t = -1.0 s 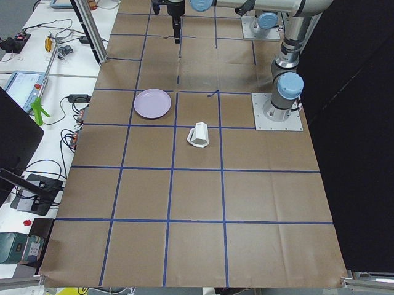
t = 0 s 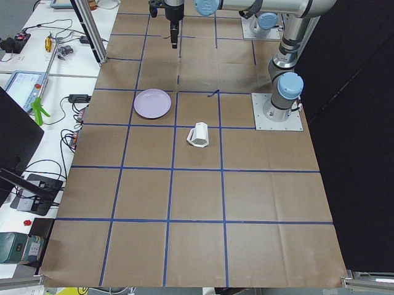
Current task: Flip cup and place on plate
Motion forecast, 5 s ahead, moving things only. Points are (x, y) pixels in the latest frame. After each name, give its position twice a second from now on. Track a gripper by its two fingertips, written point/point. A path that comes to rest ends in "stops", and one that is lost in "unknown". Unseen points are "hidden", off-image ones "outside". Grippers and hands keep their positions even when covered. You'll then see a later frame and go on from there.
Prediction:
white faceted cup: (199, 135) (199, 135) (199, 135) (199, 135) (199, 135) (199, 135) (199, 135) (198, 133) (196, 133) (196, 120) (193, 100)
black robot gripper: (174, 48)/(174, 45) (175, 82)/(175, 78) (183, 101)/(182, 96) (191, 120)/(190, 114) (197, 135)/(197, 128) (197, 137)/(198, 129) (198, 135)/(198, 127) (198, 134)/(196, 129) (198, 134)/(195, 131) (197, 119)/(194, 116) (192, 96)/(190, 93)

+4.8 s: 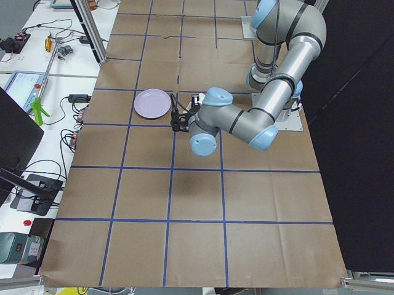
white faceted cup: (198, 103) (185, 94) (171, 85) (156, 77) (143, 73) (145, 83) (147, 92) (149, 96) stops
black robot gripper: (197, 101)/(195, 97) (184, 89)/(182, 85) (170, 77)/(169, 74) (156, 66)/(155, 63) (143, 62)/(142, 60) (145, 73)/(144, 71) (147, 83)/(146, 81) (150, 87)/(148, 84) (155, 80)/(153, 77) (160, 74)/(158, 69) (169, 63)/(167, 58)

